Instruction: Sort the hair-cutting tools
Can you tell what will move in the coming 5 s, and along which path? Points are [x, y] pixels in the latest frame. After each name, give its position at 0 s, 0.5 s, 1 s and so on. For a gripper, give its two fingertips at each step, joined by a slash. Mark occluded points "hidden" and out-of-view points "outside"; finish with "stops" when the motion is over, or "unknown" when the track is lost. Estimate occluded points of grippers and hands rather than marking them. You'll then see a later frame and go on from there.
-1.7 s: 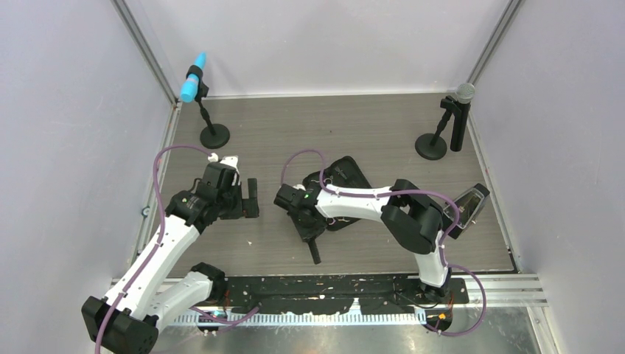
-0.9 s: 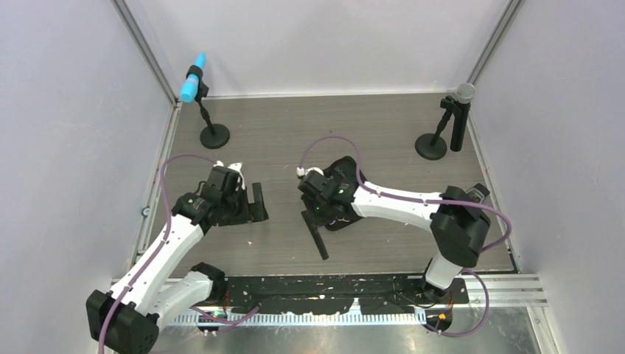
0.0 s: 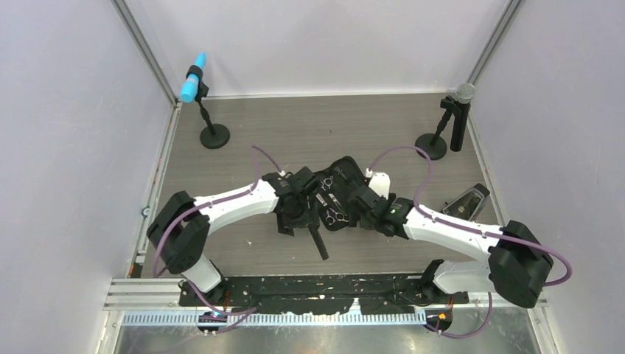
robot's left gripper: [294, 233]/[315, 229] [308, 227]/[323, 222] [309, 229]/[321, 224] [311, 228]/[321, 224] [312, 230]/[322, 226] [312, 232]/[321, 227] [318, 235]/[326, 230] [320, 236]/[323, 233] [319, 235]/[321, 233] [311, 234]/[315, 230] [301, 233]/[308, 229]
robot's right gripper: [355, 219]/[380, 219] [369, 219]/[394, 223] [367, 216]/[392, 221] [367, 216]/[392, 221] [367, 216]/[392, 221] [362, 218]/[386, 221] [327, 234]/[342, 230] [316, 235]/[326, 234] [318, 235]/[325, 235] [310, 233]/[314, 232] [318, 227]/[325, 227]

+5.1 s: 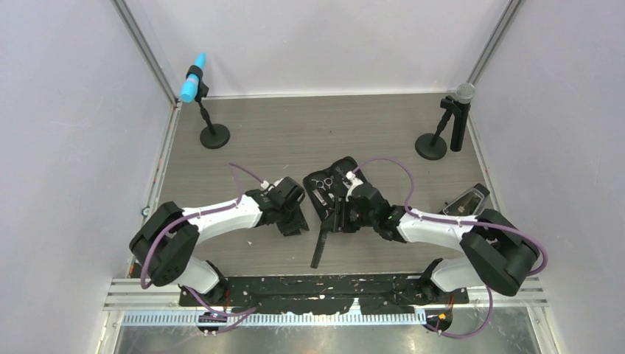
black comb: [320, 243] [322, 229] [324, 215] [321, 214] [317, 223] [312, 234] stops
open black case with scissors: [339, 192] [341, 181] [343, 170] stops
robot's left gripper: [300, 231]/[307, 228] [303, 229]/[316, 228] [312, 223]/[326, 223] [316, 230]/[323, 230] [307, 248]/[309, 248] [305, 243]/[309, 242] [309, 235]/[313, 234] stops
robot's right gripper: [322, 226]/[330, 226] [331, 203]/[339, 204] [337, 196]/[347, 196] [348, 204]/[359, 205] [340, 219]/[350, 220] [328, 228]/[339, 228] [327, 230]/[338, 230] [324, 232]/[334, 233] [315, 232]/[325, 233] [311, 232]/[321, 233] [306, 229]/[316, 230]

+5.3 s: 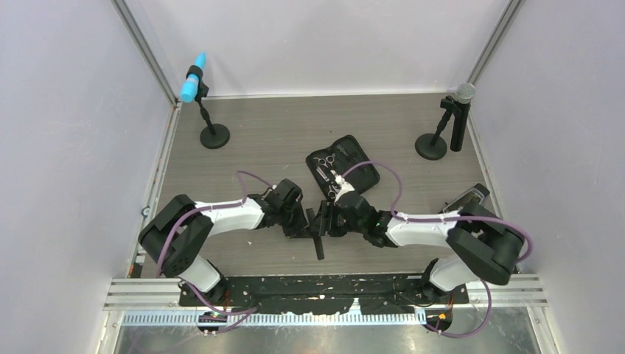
robot's left gripper: [312, 235]/[312, 235] [294, 225]/[306, 222] [299, 222]/[315, 220] [302, 218]/[316, 216] [308, 218]/[314, 217] [308, 219]/[312, 218] [318, 217]/[318, 217] [317, 216]/[317, 216] [317, 216]/[317, 216] [302, 217]/[305, 215] [293, 221]/[296, 218]
robot's right gripper: [308, 228]/[319, 228] [334, 218]/[349, 217] [335, 223]/[350, 222] [332, 224]/[347, 222] [326, 228]/[341, 226] [312, 230]/[326, 227] [306, 226]/[321, 223] [320, 230]/[336, 225] [319, 237]/[334, 230] [320, 235]/[324, 233] [319, 241]/[322, 240]

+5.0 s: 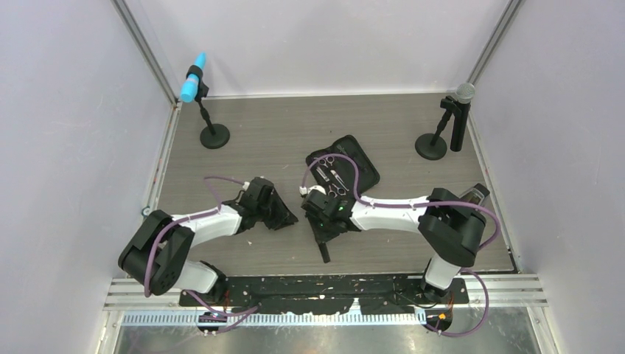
robot's left gripper: [292, 221]/[296, 218] [297, 223]/[302, 219] [299, 213]/[316, 209] [296, 217]/[314, 214] [305, 216]/[321, 213] [309, 216]/[320, 214] [312, 216]/[319, 214] [309, 215]/[310, 215] [305, 214]/[315, 212] stops
robot's right gripper: [319, 240]/[322, 238] [326, 246]/[328, 244] [335, 227]/[356, 221] [345, 224]/[370, 219] [342, 225]/[367, 220] [342, 225]/[366, 220] [340, 226]/[365, 221] [330, 227]/[352, 222] stops

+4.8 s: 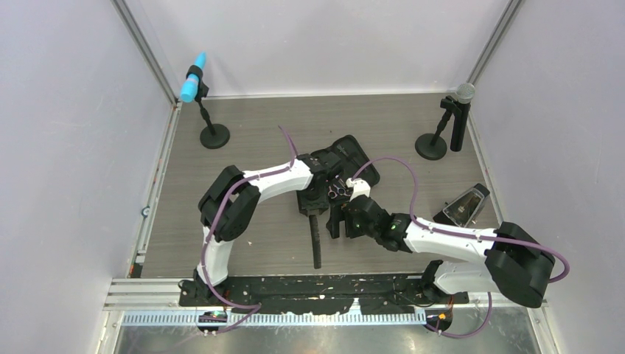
black comb: [315, 242] [324, 249] [340, 262] [340, 262] [340, 262] [340, 262] [340, 262] [340, 262] [340, 260] [339, 254] [333, 250]
robot's left gripper: [308, 214]/[319, 212] [310, 215]/[318, 213] [311, 214]/[311, 214] [282, 206]/[296, 204] [255, 200]/[274, 199] [226, 182]/[257, 183] [202, 182]/[236, 183] [200, 182]/[233, 182] [199, 183]/[233, 183] [225, 194]/[256, 194] [285, 223]/[307, 218]
robot's right gripper: [329, 228]/[351, 222] [328, 227]/[350, 222] [328, 227]/[349, 222] [334, 242]/[356, 237] [327, 262]/[352, 259] [327, 269]/[348, 269] [330, 274]/[345, 274] [333, 275]/[343, 275] [337, 271]/[343, 270] [336, 263]/[342, 262] [331, 259]/[337, 258]

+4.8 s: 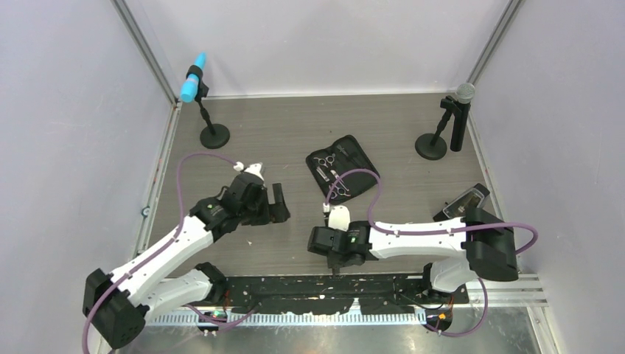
black comb: [335, 250] [330, 249] [326, 241] [302, 210] [282, 214] [280, 220] [278, 224] [282, 218] [296, 220] [299, 221] [302, 222]
open black case with scissors: [343, 170] [343, 170] [343, 170] [343, 170] [341, 173] [321, 200] [304, 224] stops
robot's left gripper: [264, 216]/[289, 213] [306, 226]/[323, 220] [327, 224]/[327, 224] [295, 196]/[295, 196] [273, 200]/[274, 200] [271, 203]/[271, 202] [270, 208]/[270, 208] [272, 212]/[273, 212] [282, 208]/[283, 207] [282, 215]/[284, 211] [263, 222]/[277, 211]
robot's right gripper: [333, 261]/[339, 260] [329, 258]/[335, 257] [328, 252]/[331, 252] [340, 208]/[353, 206] [323, 189]/[334, 185] [308, 203]/[316, 199] [296, 248]/[304, 241] [327, 224]/[342, 218] [332, 224]/[347, 219] [333, 225]/[348, 220] [332, 229]/[348, 224]

